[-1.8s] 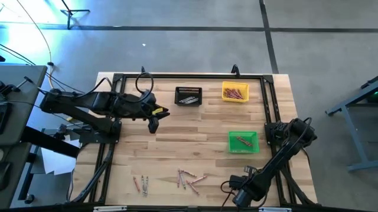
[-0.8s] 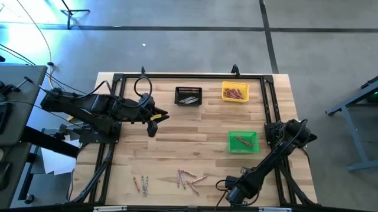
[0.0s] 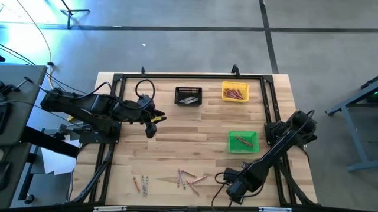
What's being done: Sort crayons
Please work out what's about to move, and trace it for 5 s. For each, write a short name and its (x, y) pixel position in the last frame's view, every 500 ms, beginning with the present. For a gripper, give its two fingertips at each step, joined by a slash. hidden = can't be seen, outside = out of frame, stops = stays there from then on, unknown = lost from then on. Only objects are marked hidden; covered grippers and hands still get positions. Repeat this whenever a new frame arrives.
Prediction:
robot's left gripper: (165, 115)/(166, 118) (162, 114)/(163, 117) (155, 102)/(156, 105) (155, 87)/(157, 90) (155, 77)/(157, 79) (163, 116)/(165, 118) (145, 167)/(147, 169) (137, 185)/(140, 186) (132, 185)/(136, 186) stops
robot's right gripper: (237, 186)/(237, 186) (236, 153)/(236, 152) (236, 135)/(236, 135) (242, 138)/(242, 138) (245, 143)/(247, 140) (241, 140)/(242, 136) (227, 143)/(228, 139) (227, 143)/(228, 139) (230, 142)/(230, 139) (229, 139)/(230, 135) (229, 137)/(230, 133)

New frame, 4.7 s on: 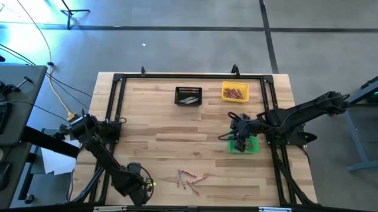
robot's left gripper: (133, 184)/(136, 184) (133, 182)/(135, 182) (133, 182)/(133, 182) (143, 154)/(143, 154) (176, 106)/(176, 106) (188, 83)/(188, 83) (187, 76)/(187, 76) (187, 77)/(187, 77) (187, 78)/(187, 78) (188, 81)/(188, 81) (191, 83)/(191, 83)
robot's right gripper: (229, 138)/(230, 134) (229, 137)/(230, 133) (228, 137)/(229, 133) (226, 133)/(228, 129) (224, 105)/(226, 102) (209, 87)/(210, 84) (201, 79)/(203, 77) (199, 83)/(201, 81) (197, 90)/(199, 88) (194, 90)/(198, 86) (191, 94)/(194, 90)

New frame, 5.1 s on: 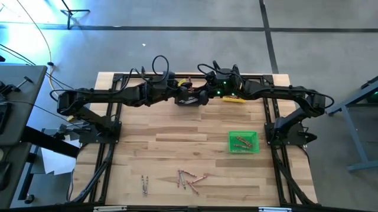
reddish pink crayon: (191, 85) (191, 86) (192, 88) (203, 87) (225, 85) (232, 91) hidden hidden hidden (232, 92) (232, 92)
robot's left gripper: (192, 84)/(192, 84) (193, 87)/(193, 87) (194, 87)/(194, 87) (193, 88)/(195, 89) (193, 92)/(195, 94) (193, 92)/(195, 94) (183, 112)/(186, 114) (161, 158)/(164, 160) (151, 181)/(154, 182) (145, 180)/(148, 181) (146, 180)/(149, 181)
robot's right gripper: (191, 94)/(194, 91) (190, 93)/(193, 90) (191, 92)/(191, 92) (192, 91)/(193, 91) (227, 84)/(227, 84) (233, 92)/(234, 91) (226, 92)/(229, 91) (228, 108)/(229, 105) (225, 118)/(227, 115) (227, 131)/(229, 127) (228, 133)/(229, 129)

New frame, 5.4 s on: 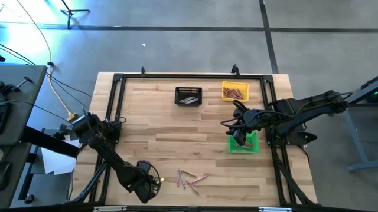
dusty pink crayon: (178, 178) (178, 178) (178, 178) (178, 178) (178, 178) (178, 178) (178, 178) hidden hidden hidden (157, 177)
robot's left gripper: (146, 180)/(149, 181) (148, 180)/(148, 180) (166, 156)/(166, 156) (189, 102)/(189, 102) (184, 90)/(184, 90) (191, 88)/(193, 89) (187, 143)/(188, 144) (172, 169)/(174, 171) (176, 177)/(178, 179) (178, 177)/(180, 179) (178, 178)/(180, 180)
robot's right gripper: (228, 133)/(229, 129) (228, 133)/(230, 129) (228, 132)/(230, 128) (229, 119)/(231, 115) (239, 102)/(242, 98) (240, 99)/(243, 95) (241, 99)/(244, 96) (239, 102)/(242, 99) (238, 112)/(241, 109) stops

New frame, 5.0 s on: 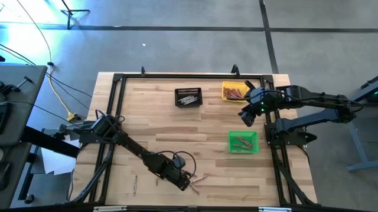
dusty pink crayon: (157, 177) (148, 177) (142, 177) (138, 177) stops
light pink crayon: hidden hidden hidden hidden hidden hidden hidden hidden (223, 143) (224, 119) (223, 108)
robot's left gripper: (178, 178)/(180, 180) (180, 184)/(182, 186) (190, 170)/(192, 171) (187, 171)/(189, 176) (189, 166)/(187, 172) (188, 166)/(186, 172) (187, 169)/(186, 170) (199, 162)/(199, 162) (222, 134)/(222, 134) (221, 113)/(221, 113) (221, 109)/(221, 109)
robot's right gripper: (240, 114)/(242, 110) (240, 114)/(242, 110) (240, 114)/(242, 110) (240, 114)/(242, 110) (240, 114)/(242, 110) (240, 114)/(242, 110) (239, 114)/(242, 110) (239, 114)/(242, 110) (235, 112)/(237, 108) (234, 112)/(236, 108) (234, 108)/(236, 104)

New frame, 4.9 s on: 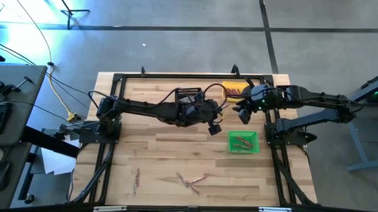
light pink crayon: (223, 108) hidden hidden hidden (215, 101) (220, 100) (220, 100) (221, 101) (230, 112) (239, 137) (239, 143)
robot's left gripper: (221, 109)/(221, 109) (212, 107)/(212, 107) (197, 105)/(197, 105) (202, 103)/(202, 103) (215, 102)/(215, 102) (218, 101)/(218, 101) (219, 102)/(219, 102) (219, 101)/(220, 103) (214, 105)/(217, 110) (214, 105)/(217, 110) (191, 125)/(194, 129)
robot's right gripper: (234, 108)/(236, 105) (230, 99)/(233, 96) (232, 96)/(235, 94) (228, 98)/(228, 95) (224, 101)/(225, 98) (225, 99)/(225, 96) (221, 99)/(221, 96) (221, 97)/(221, 97) (232, 115)/(232, 115) (240, 135)/(241, 134) (241, 141)/(243, 138)

